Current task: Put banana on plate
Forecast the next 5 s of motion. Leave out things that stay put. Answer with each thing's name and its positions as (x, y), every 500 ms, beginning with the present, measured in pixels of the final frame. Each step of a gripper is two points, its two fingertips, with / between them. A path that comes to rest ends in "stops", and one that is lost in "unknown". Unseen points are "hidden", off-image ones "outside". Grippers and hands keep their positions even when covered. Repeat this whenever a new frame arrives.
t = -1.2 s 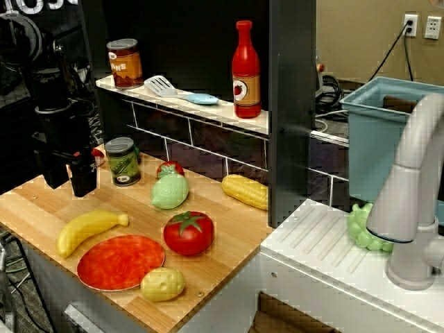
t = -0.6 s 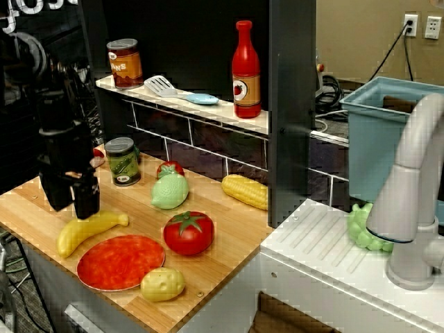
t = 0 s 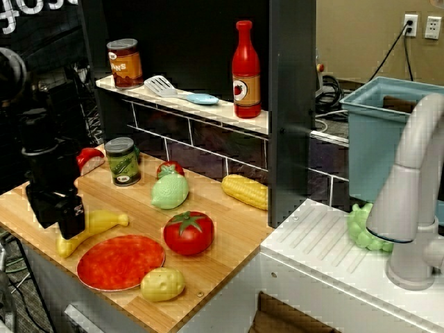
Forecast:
yellow banana: (89, 229) (89, 229) (90, 226) (86, 223) (81, 223) (75, 226) (68, 229) (73, 235) (86, 242) (96, 242) (92, 244)
red plate: (121, 262) (121, 262) (121, 262) (121, 262) (121, 262) (121, 262) (121, 262) (117, 262) (111, 262) (106, 262) (106, 262)
black robot gripper: (47, 225)/(71, 236) (45, 224)/(69, 234) (55, 221)/(80, 229) (61, 223)/(86, 233) (62, 226)/(87, 237) (55, 228)/(79, 240) (48, 231)/(71, 244) (54, 236)/(76, 250) (68, 243)/(89, 258) (79, 243)/(101, 259) (76, 244)/(97, 261)

